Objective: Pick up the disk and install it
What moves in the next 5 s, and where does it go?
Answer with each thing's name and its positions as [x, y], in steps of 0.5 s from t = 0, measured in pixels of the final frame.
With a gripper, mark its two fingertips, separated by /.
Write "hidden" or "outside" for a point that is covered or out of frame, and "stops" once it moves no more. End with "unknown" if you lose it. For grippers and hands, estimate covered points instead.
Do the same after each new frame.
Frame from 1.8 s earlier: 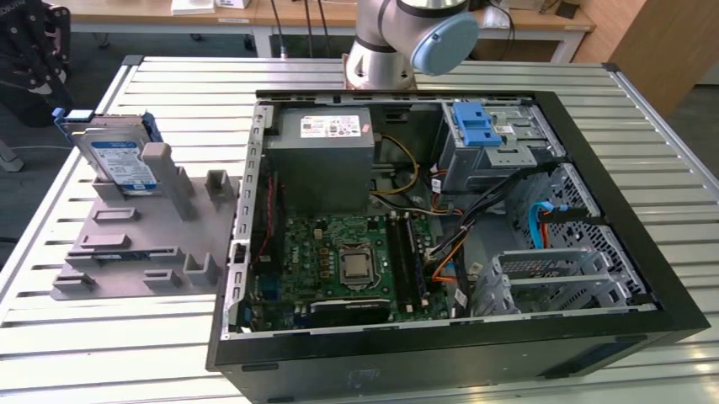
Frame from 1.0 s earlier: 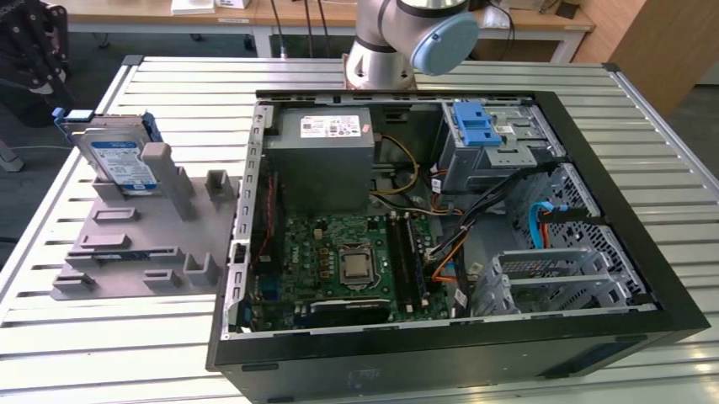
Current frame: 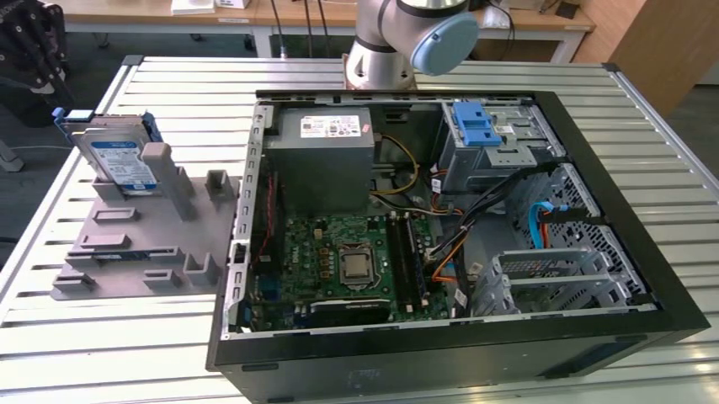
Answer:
black robot gripper: [66, 111]/[73, 89] [67, 112]/[74, 89] [67, 112]/[75, 90] [69, 116]/[78, 92] [71, 121]/[82, 95] [73, 127]/[86, 98] [74, 132]/[90, 101] [77, 139]/[94, 106] [80, 144]/[97, 110] [82, 147]/[99, 114] [85, 149]/[101, 116]

